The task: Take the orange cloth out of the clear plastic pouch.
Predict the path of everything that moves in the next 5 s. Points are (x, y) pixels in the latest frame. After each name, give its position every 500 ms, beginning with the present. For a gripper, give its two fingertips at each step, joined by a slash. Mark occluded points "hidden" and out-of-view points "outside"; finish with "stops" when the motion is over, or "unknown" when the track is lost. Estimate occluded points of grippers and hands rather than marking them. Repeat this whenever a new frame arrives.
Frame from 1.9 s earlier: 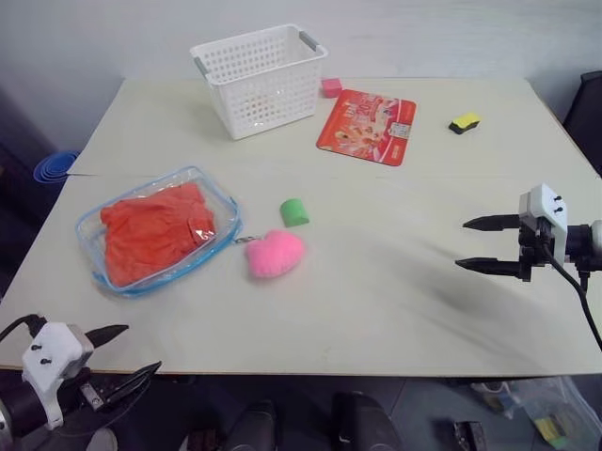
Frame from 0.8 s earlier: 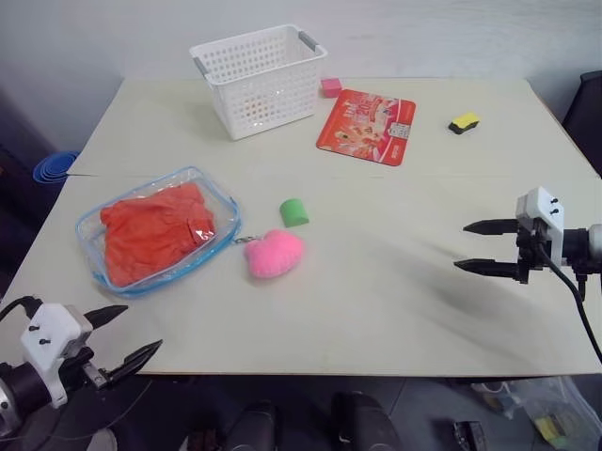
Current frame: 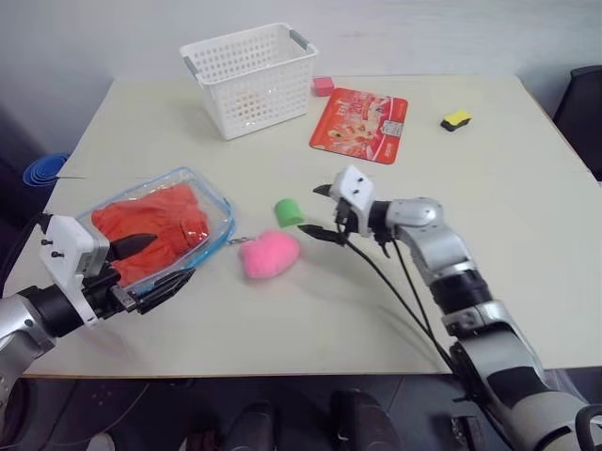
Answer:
green foam cylinder: (289, 212) (280, 213) (291, 202) (493, 232) (543, 248) (549, 253) hidden hidden hidden hidden hidden
pink plush heart keychain: (269, 254) (263, 255) (267, 255) (274, 252) (264, 256) (265, 255) (274, 254) (276, 253) (280, 253) (357, 315) (363, 308)
clear plastic pouch with blue trim: (151, 233) (145, 236) (148, 234) (156, 231) (147, 235) (147, 234) (156, 228) (159, 220) (197, 208) (341, 219) (359, 225)
orange cloth: (148, 233) (141, 235) (145, 234) (153, 232) (143, 236) (143, 235) (152, 228) (156, 222) (193, 210) (335, 214) (350, 219)
left gripper: (158, 237)/(196, 269) (164, 240)/(201, 270) (180, 238)/(216, 268) (280, 209)/(304, 254) (314, 214)/(329, 264) (220, 245)/(247, 277) (120, 265)/(168, 298) (120, 262)/(148, 282) (171, 254)/(177, 260) (294, 248)/(295, 254) (325, 253)/(325, 258)
right gripper: (312, 190)/(297, 226) (290, 200)/(274, 230) (299, 194)/(287, 212) (499, 223)/(485, 239) (541, 238)/(516, 250) (446, 183)/(429, 221) (370, 213)/(383, 268) (364, 220)/(376, 274) (383, 220)/(383, 266) (435, 234)/(428, 278) (462, 226)/(449, 272)

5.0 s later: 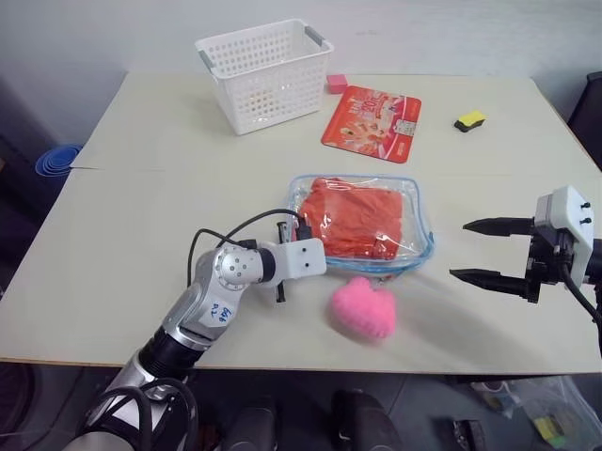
pink plush heart keychain: (363, 308) (363, 308) (363, 308) (367, 306) (336, 296) (304, 287) (242, 282) (227, 287) (237, 292) (242, 292) (243, 291)
left gripper: (325, 253)/(325, 258) (303, 235)/(312, 276) (354, 286)/(341, 335) (368, 303)/(361, 323) (329, 292)/(328, 307) (290, 280)/(295, 291) (225, 277)/(232, 284) (186, 264)/(206, 291) (288, 249)/(298, 294) (335, 260)/(336, 283) (338, 247)/(338, 254)
right gripper: (462, 226)/(449, 272) (456, 222)/(442, 268) (446, 234)/(441, 282) (422, 230)/(420, 276) (425, 239)/(425, 266) (427, 247)/(429, 256) (429, 247)/(431, 256) (435, 245)/(434, 283) (413, 260)/(407, 304) (421, 270)/(406, 310) (420, 272)/(405, 306)

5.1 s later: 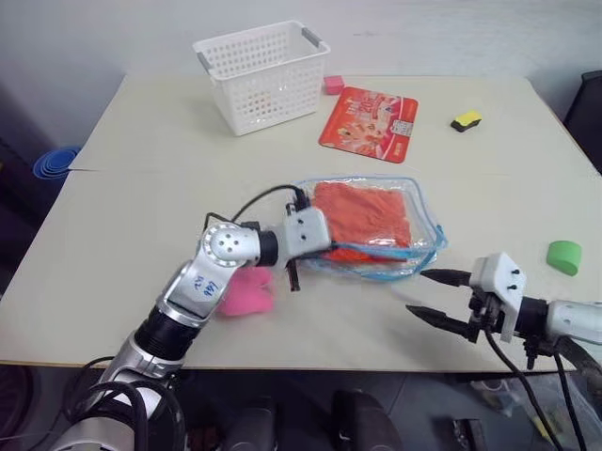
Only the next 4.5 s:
green foam cylinder: (563, 257) (563, 257) (563, 257) (561, 255) (560, 255) (559, 254) (554, 251) hidden (551, 256) hidden
pink plush heart keychain: (244, 290) (250, 291) (256, 291) (259, 290) (266, 285) (273, 281) (261, 279) (260, 290) stops
clear plastic pouch with blue trim: (367, 227) (370, 225) (372, 225) (371, 224) (369, 224) (367, 223) (346, 220) (339, 222) (346, 228) (344, 233)
orange cloth: (358, 223) (359, 223) (359, 224) (362, 236) (372, 265) (381, 293) (459, 277) (513, 221) (469, 223) (475, 225)
left gripper: (337, 243)/(338, 247) (341, 239)/(344, 244) (344, 238)/(347, 243) (340, 237)/(344, 242) (331, 234)/(334, 239) (321, 232)/(324, 236) (304, 232)/(307, 236) (312, 254)/(315, 258) (327, 262)/(331, 267) (302, 245)/(309, 288)
right gripper: (420, 272)/(404, 305) (392, 250)/(376, 275) (379, 242)/(361, 264) (382, 256)/(365, 272) (388, 284)/(380, 294) (394, 311)/(394, 317) (470, 286)/(472, 291) (518, 234)/(516, 238) (469, 247)/(468, 251) (499, 254)/(473, 292)

